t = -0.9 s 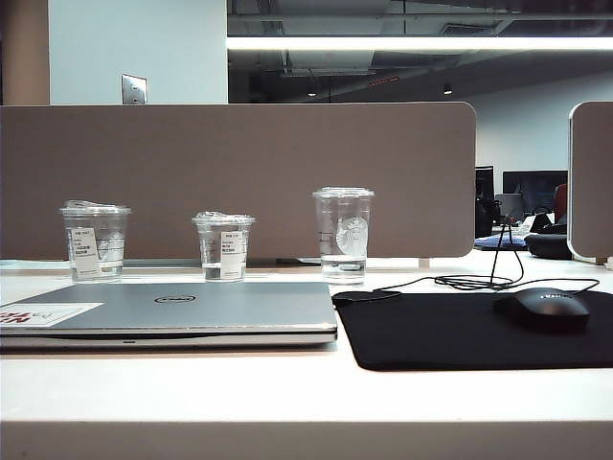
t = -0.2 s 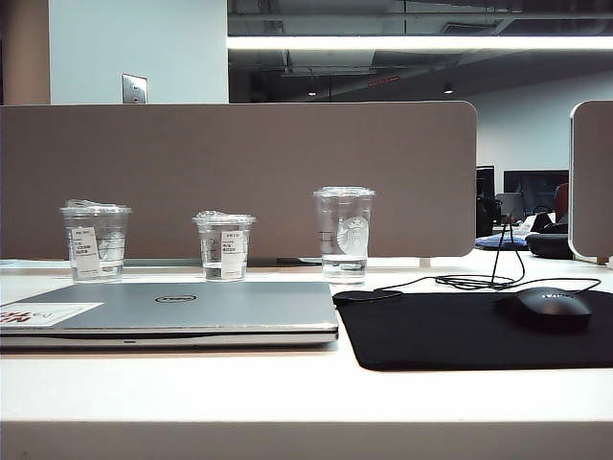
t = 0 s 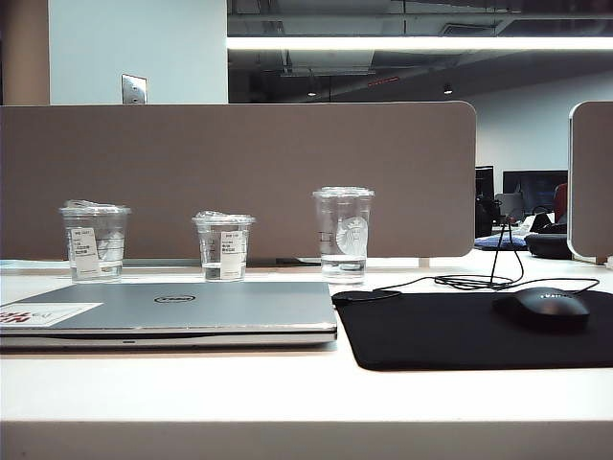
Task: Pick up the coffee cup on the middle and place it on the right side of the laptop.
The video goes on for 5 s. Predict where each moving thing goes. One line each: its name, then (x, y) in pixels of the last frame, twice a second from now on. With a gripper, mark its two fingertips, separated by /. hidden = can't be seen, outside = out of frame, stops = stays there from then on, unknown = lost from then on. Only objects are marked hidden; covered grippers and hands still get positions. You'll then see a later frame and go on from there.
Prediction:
short clear lidded coffee cup with label: (224, 246) (224, 246) (224, 246) (224, 246) (224, 246) (223, 246) (221, 246) (230, 221) (252, 142) (339, 82) (408, 118)
robot's left gripper: outside (46, 31)/(50, 31) (147, 153)/(206, 144) (190, 234)/(242, 228) (201, 241)/(250, 237) (203, 259)/(246, 258) (209, 258)/(240, 258) (219, 237)/(250, 235) (244, 162)/(274, 154) (323, 87)/(354, 67) (391, 144)/(431, 131)
robot's right gripper: outside outside (494, 12)/(494, 12) (484, 60)/(484, 60) (488, 69)/(488, 69) (489, 69)/(489, 69) (492, 70)/(492, 70) (494, 70)/(494, 70) (494, 70)/(494, 70) (519, 25)/(519, 25) outside

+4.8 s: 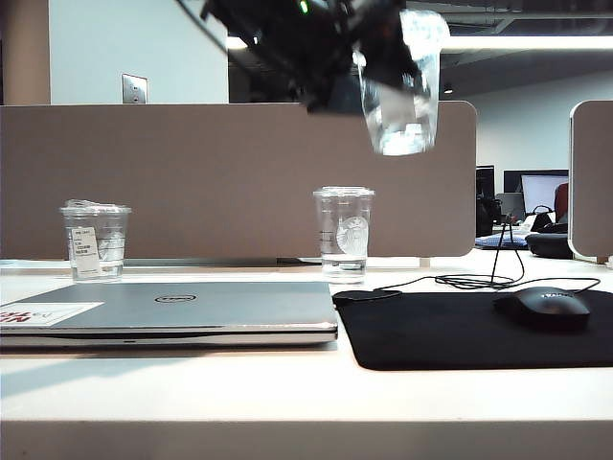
short clear lidded coffee cup with label: (402, 82) (421, 201) (430, 257) (432, 263) stops
robot's left gripper: (389, 115)/(427, 97) (407, 254)/(451, 246) (409, 275)/(478, 266) (392, 306)/(466, 299) (342, 226)/(413, 207) outside (38, 8)/(41, 7) outside outside outside outside
robot's right gripper: (552, 1)/(552, 1) outside outside outside outside outside outside outside outside outside outside

